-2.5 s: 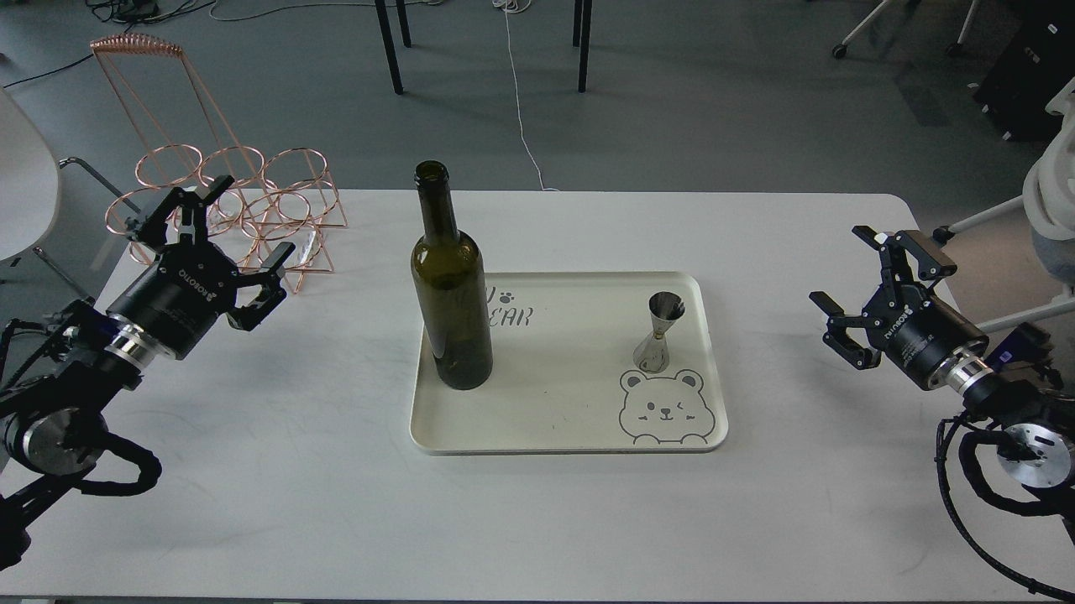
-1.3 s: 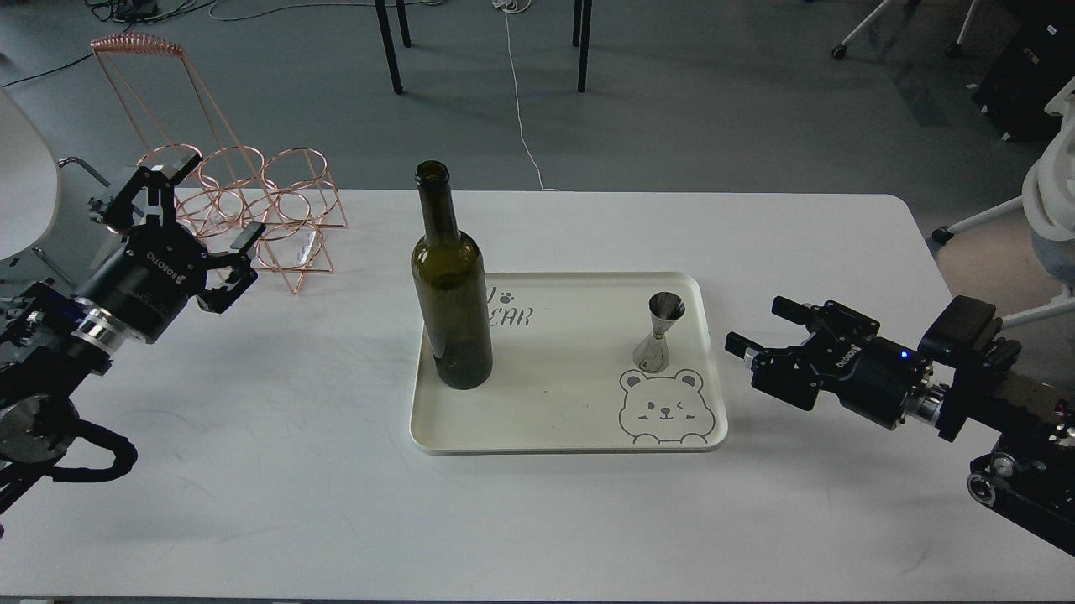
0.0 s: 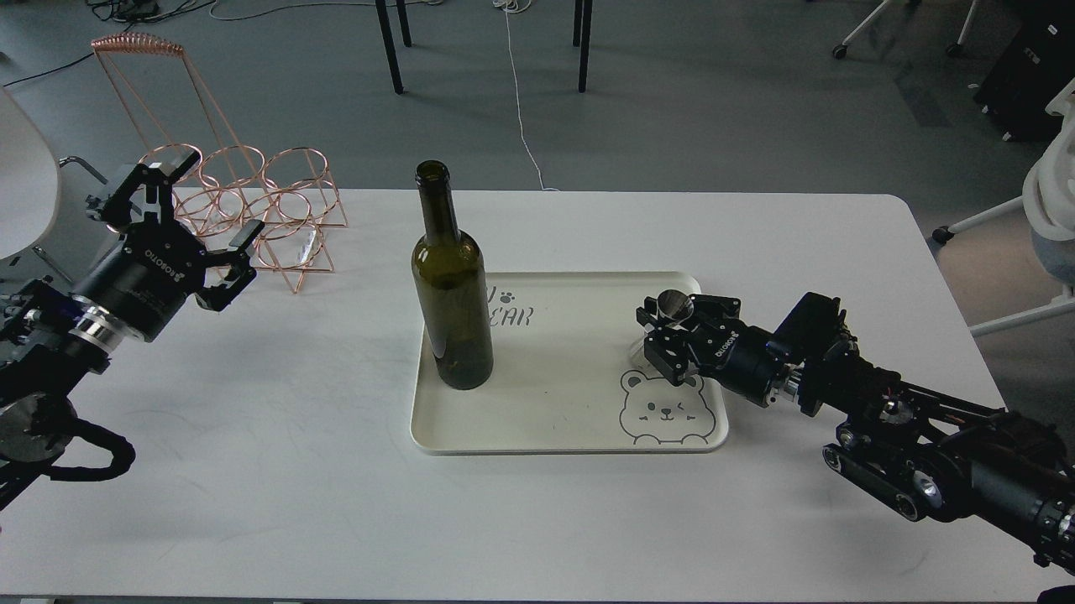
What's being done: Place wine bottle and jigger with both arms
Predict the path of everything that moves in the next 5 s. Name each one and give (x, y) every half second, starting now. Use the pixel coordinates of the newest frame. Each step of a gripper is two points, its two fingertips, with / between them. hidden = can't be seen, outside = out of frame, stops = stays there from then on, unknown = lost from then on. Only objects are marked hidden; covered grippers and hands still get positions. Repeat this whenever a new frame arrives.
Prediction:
steel jigger: (660, 331) (787, 310) (852, 315) (847, 325) stops
robot's left gripper: (190, 154)/(254, 216) (193, 155)/(257, 217) (193, 154)/(257, 216) (194, 155)/(257, 217) (198, 152)/(261, 214) (195, 152)/(258, 215) (286, 188)/(303, 246) (350, 175)/(309, 159) (459, 200)/(416, 151) (502, 200)/(482, 176) (492, 170)/(490, 166)
robot's right gripper: (639, 312)/(648, 303) (777, 262)/(788, 256) (824, 294)/(838, 290) (819, 307)/(853, 298) (861, 336)/(916, 320) (891, 319)/(938, 316) (874, 124)/(846, 189) (831, 189)/(800, 252) stops

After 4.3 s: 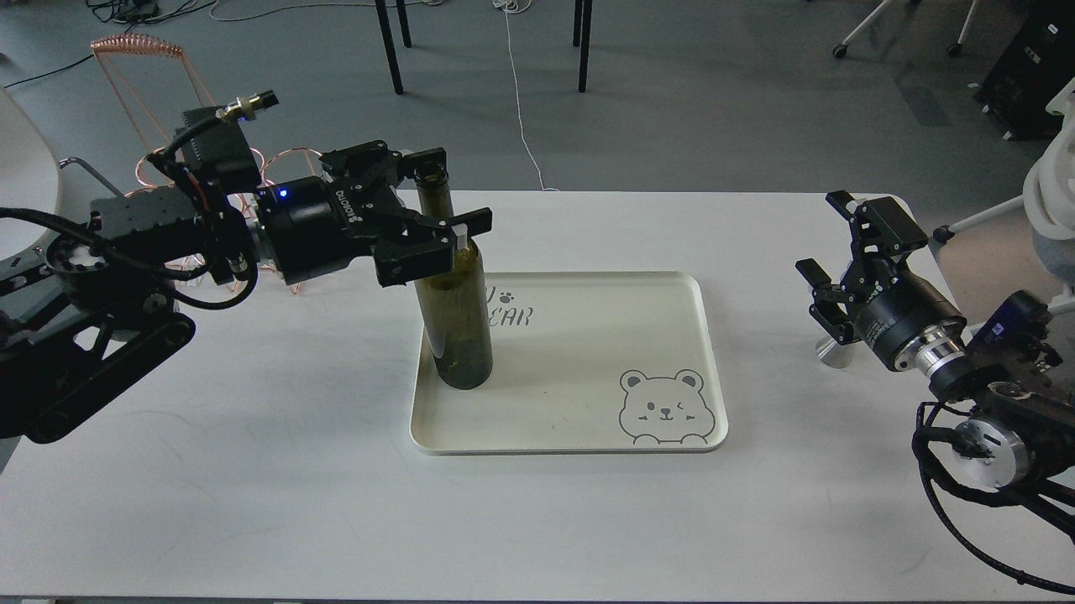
dark green wine bottle: (450, 292) (445, 280) (365, 168) (243, 90) (214, 95) (231, 109) (237, 119) (243, 124) (253, 145) (262, 169) (267, 183)
robot's left gripper: (494, 210)/(455, 161) (495, 184)/(492, 180) (426, 6)/(423, 2) outside outside outside outside outside outside (252, 35)/(235, 32) (256, 56)/(235, 53)

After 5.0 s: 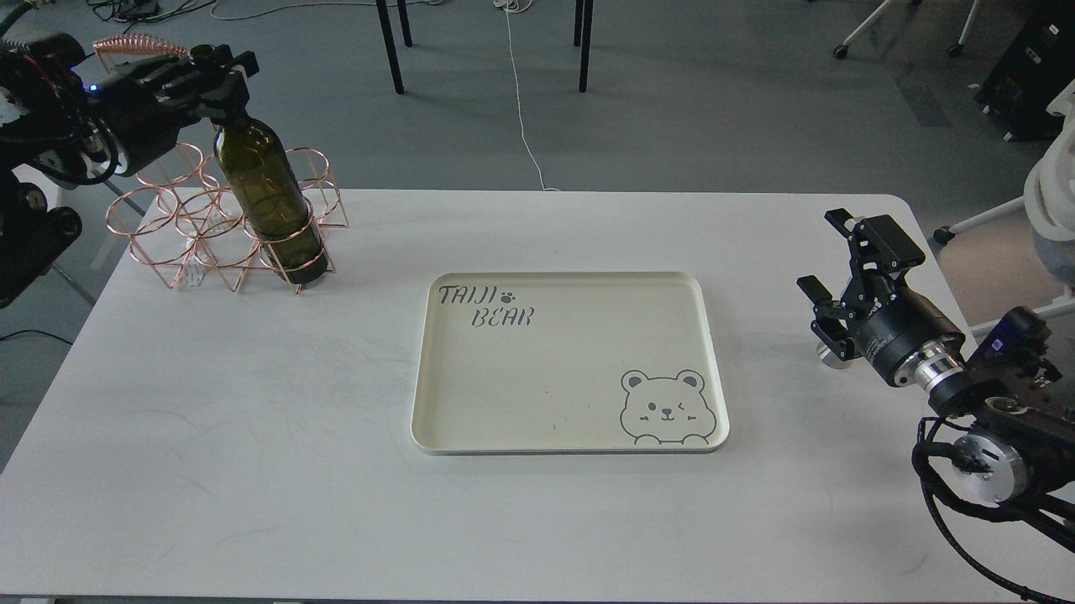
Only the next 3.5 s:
robot's left gripper: (257, 58)/(235, 54) (277, 74)/(237, 67) (262, 69)/(255, 68) (277, 87)/(233, 77) (276, 81)/(215, 70) (232, 84)/(169, 72) (243, 136)/(210, 158) (319, 163)/(340, 228)
robot's right gripper: (832, 213)/(803, 274) (833, 213)/(804, 274) (833, 212)/(804, 274) (834, 212)/(804, 273) (833, 212)/(804, 273) (832, 213)/(803, 274) (833, 211)/(804, 272) (801, 212)/(770, 273)

